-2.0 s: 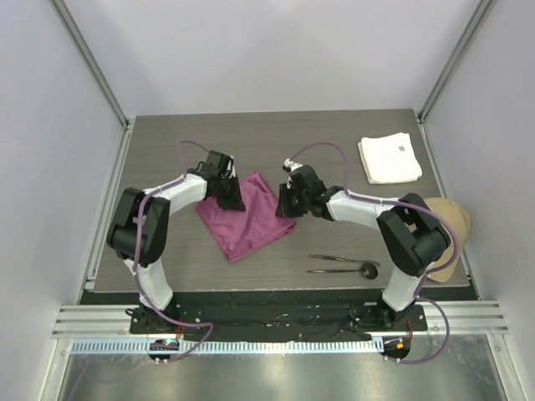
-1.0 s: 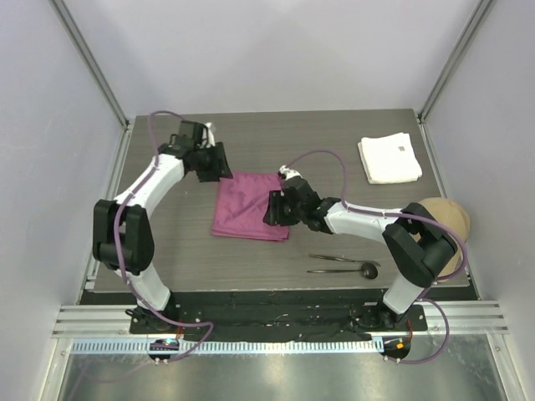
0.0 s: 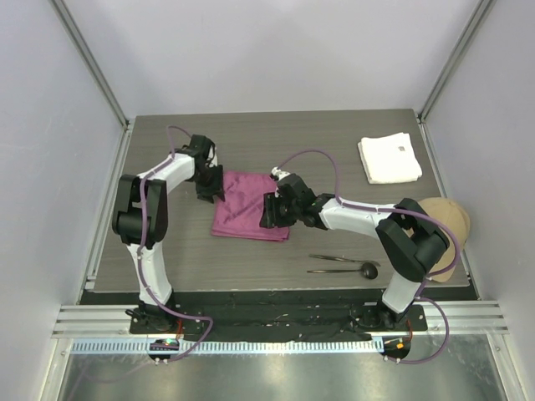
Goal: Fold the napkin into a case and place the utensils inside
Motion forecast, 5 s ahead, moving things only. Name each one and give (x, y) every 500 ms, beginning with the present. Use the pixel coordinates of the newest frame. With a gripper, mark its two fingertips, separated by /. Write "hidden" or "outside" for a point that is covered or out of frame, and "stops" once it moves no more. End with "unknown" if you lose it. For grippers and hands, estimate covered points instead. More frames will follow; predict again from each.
magenta cloth napkin: (252, 206) (251, 206) (249, 206) (254, 207) (259, 210) (260, 212) (262, 213) (266, 214) (268, 214) (272, 216) (275, 216)
robot's left gripper: (214, 201)/(225, 200) (215, 202)/(223, 201) (219, 201)/(222, 201) (221, 200)/(221, 200) (227, 208)/(227, 208) (227, 209)/(227, 209) (238, 201)/(238, 201) (243, 198)/(243, 198) (251, 193)/(251, 193) (265, 204)/(265, 204) (266, 205)/(266, 205)
robot's right gripper: (261, 225)/(271, 223) (262, 228)/(272, 226) (263, 228)/(273, 227) (260, 229)/(270, 227) (254, 228)/(258, 227) (249, 225)/(250, 225) (248, 226)/(248, 226) (258, 218)/(258, 218) (261, 226)/(261, 226) (270, 223)/(270, 223) (291, 200)/(291, 201)

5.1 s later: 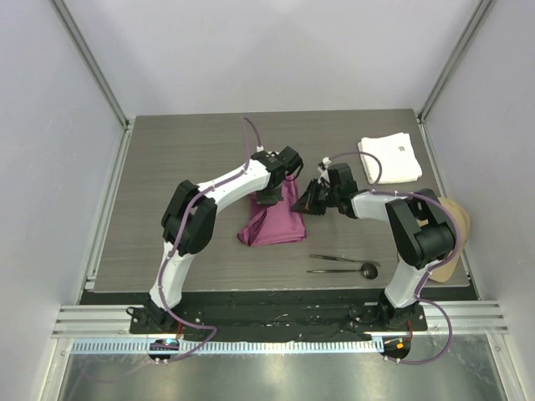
robot's left gripper: (266, 205)/(266, 205) (266, 207)/(266, 207) (266, 208)/(266, 208) (268, 206)/(268, 206) (268, 206)/(268, 206) (269, 206)/(269, 206) (271, 203)/(271, 203) (270, 203)/(270, 203) (270, 202)/(270, 202) (274, 198)/(274, 198) (277, 203)/(277, 203)
robot's right gripper: (292, 209)/(292, 209) (289, 226)/(289, 226) (288, 210)/(288, 210) (264, 223)/(270, 226) (262, 229)/(269, 232) (264, 227)/(272, 229) (266, 225)/(274, 229) (278, 218)/(283, 222) (284, 218)/(284, 218) stops

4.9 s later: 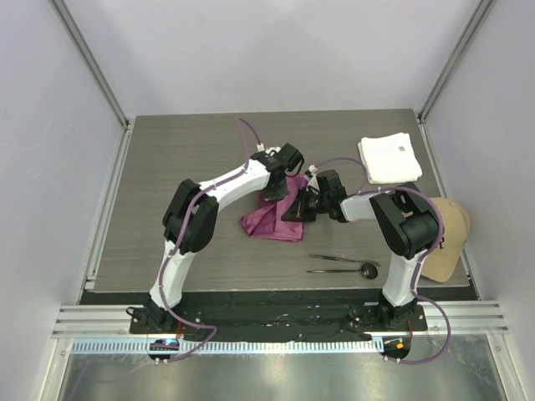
robot's left gripper: (277, 200)/(277, 200) (279, 205)/(279, 205) (279, 207)/(279, 207) (279, 207)/(279, 207) (279, 207)/(279, 207) (275, 207)/(285, 206) (267, 198)/(289, 198) (237, 199)/(257, 200) (235, 214)/(248, 215) (238, 220)/(245, 221) (252, 223)/(252, 223)
robot's right gripper: (283, 218)/(283, 218) (282, 218)/(282, 218) (282, 217)/(282, 217) (273, 222)/(273, 222) (272, 226)/(272, 226) stops

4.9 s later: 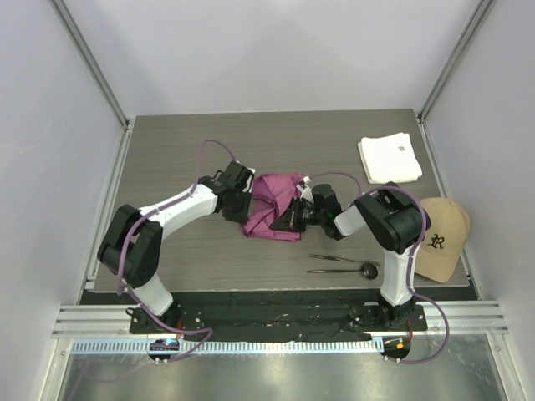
magenta cloth napkin: (275, 207) (277, 206) (281, 208) (283, 208) (284, 209) stops
robot's left gripper: (245, 222)/(246, 223) (265, 223)/(265, 223) (272, 232)/(272, 233) (274, 235)/(274, 235) (275, 236)/(276, 236) (274, 235)/(282, 237) (277, 224)/(284, 226) (279, 235)/(280, 235) (285, 244)/(285, 244) (285, 242)/(286, 242) (275, 230)/(286, 230)
robot's right gripper: (272, 227)/(272, 227) (272, 227)/(272, 227) (278, 229)/(278, 229) (284, 221)/(284, 221) (277, 226)/(277, 226) (281, 233)/(281, 233) (284, 236)/(284, 236) (286, 239)/(286, 239) (289, 237)/(289, 237) (290, 234)/(290, 234) (286, 238)/(286, 238)

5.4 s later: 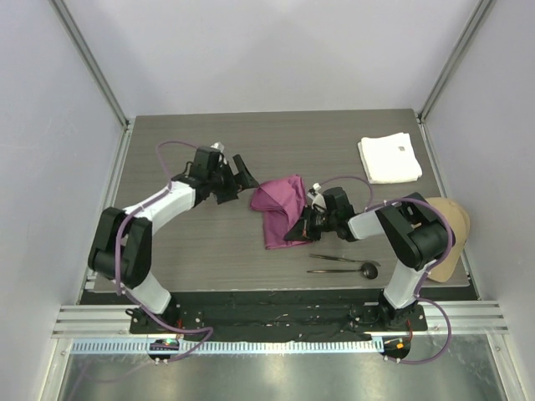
magenta cloth napkin: (283, 211) (284, 211) (286, 211) (288, 209) (289, 208) (291, 207) stops
robot's left gripper: (239, 196)/(258, 185) (250, 207)/(263, 198) (270, 182)/(271, 182) (280, 182)/(280, 182) (285, 177)/(295, 168) (275, 179)/(284, 177) (287, 229)/(290, 229) (288, 229)/(290, 228) (285, 230)/(291, 229) (305, 193)/(305, 193) (300, 189)/(300, 189)
robot's right gripper: (286, 238)/(286, 238) (285, 238)/(285, 238) (285, 238)/(285, 238) (285, 235)/(285, 235) (286, 233)/(286, 233) (288, 233)/(288, 233) (291, 232)/(291, 232) (294, 225)/(294, 225) (306, 220)/(307, 221) (306, 221)/(306, 221) (305, 216)/(305, 216)

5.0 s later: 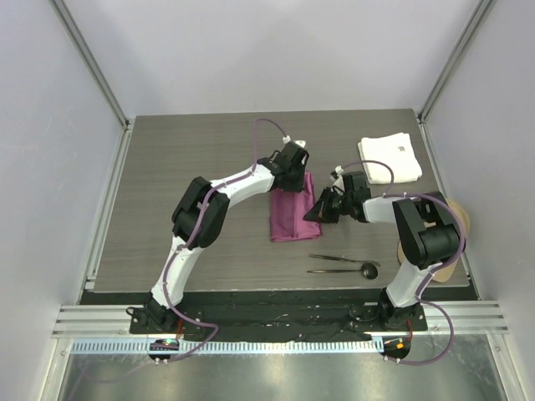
robot's left gripper: (301, 189)/(301, 189) (297, 183)/(297, 183) (300, 181)/(300, 181) (303, 176)/(303, 176) (301, 177)/(301, 177) (292, 174)/(292, 174) (291, 173)/(293, 173) (279, 159)/(279, 159) (277, 178)/(277, 178) (276, 182)/(276, 182) (285, 198)/(285, 198)
robot's right gripper: (305, 218)/(305, 218) (303, 205)/(303, 205) (303, 205)/(303, 205) (302, 205)/(302, 205) (302, 204)/(302, 204) (302, 204)/(302, 204) (302, 203)/(302, 203) (296, 198)/(296, 198) (270, 223)/(270, 223) (274, 232)/(274, 232) (283, 238)/(283, 238)

